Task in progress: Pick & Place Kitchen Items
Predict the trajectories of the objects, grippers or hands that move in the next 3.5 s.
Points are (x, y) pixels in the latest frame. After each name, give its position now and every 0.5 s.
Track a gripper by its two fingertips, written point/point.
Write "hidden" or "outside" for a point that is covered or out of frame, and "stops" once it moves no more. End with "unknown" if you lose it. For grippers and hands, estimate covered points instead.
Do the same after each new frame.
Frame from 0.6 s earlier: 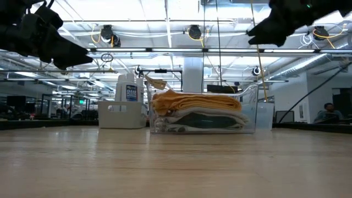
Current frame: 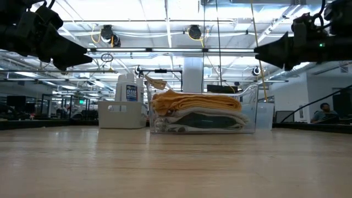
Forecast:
robot's right gripper: (255, 54)/(255, 59) (260, 63)/(261, 66) (260, 70)/(261, 73) stops

